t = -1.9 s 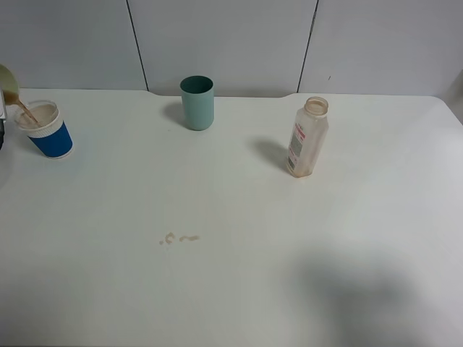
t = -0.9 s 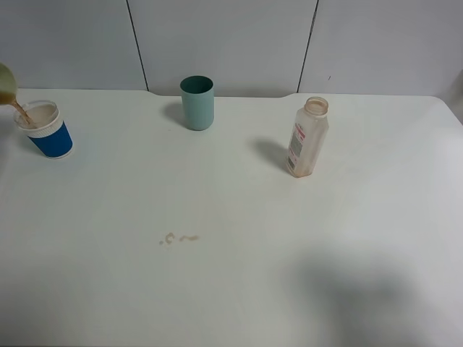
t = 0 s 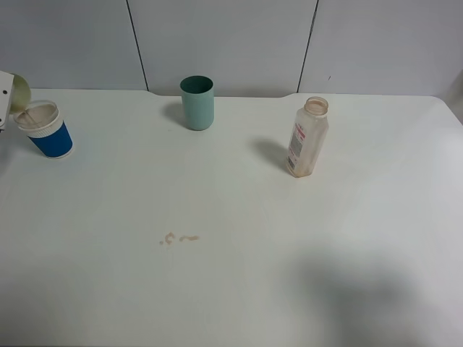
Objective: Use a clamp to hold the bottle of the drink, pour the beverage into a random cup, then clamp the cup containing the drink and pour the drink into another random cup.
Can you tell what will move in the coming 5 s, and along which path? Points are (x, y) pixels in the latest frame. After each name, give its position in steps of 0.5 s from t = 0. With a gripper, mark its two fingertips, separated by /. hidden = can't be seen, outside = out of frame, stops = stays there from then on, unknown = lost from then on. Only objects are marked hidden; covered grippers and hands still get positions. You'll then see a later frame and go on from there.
pale green cup: (6, 90) (4, 92) (6, 91) (2, 60) hidden hidden hidden hidden (0, 139) (29, 138) (56, 135)
black robot gripper: outside outside outside outside outside outside outside outside (21, 144)/(0, 137) (69, 156)/(25, 147) (93, 155)/(49, 146)

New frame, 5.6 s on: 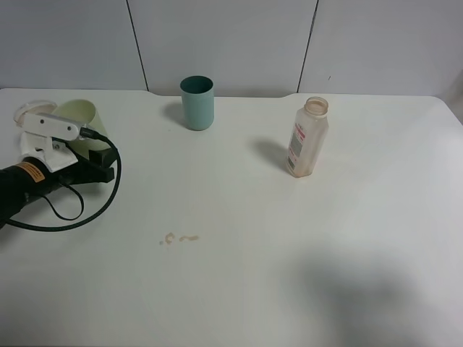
pale green cup: (84, 132) (94, 132) (102, 134) (103, 134) (103, 134) (103, 135) (104, 138) stops
black robot gripper: (114, 152)/(75, 142) (122, 150)/(84, 141) (128, 153)/(90, 142) (128, 153)/(90, 142) (128, 153)/(90, 142) (128, 152)/(90, 142) (129, 151)/(89, 142) (134, 146)/(83, 140) (128, 128)/(78, 126) (121, 109)/(71, 109) (81, 64)/(17, 62)

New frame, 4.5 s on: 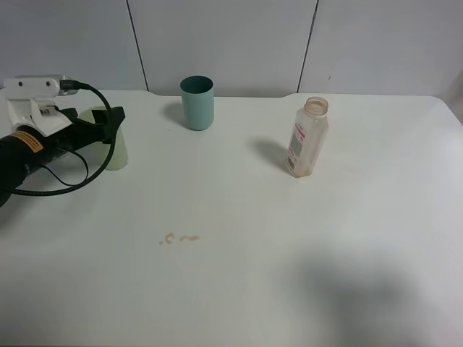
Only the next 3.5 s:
black robot gripper: (122, 111)/(73, 111) (83, 66)/(19, 63) outside outside outside outside outside outside

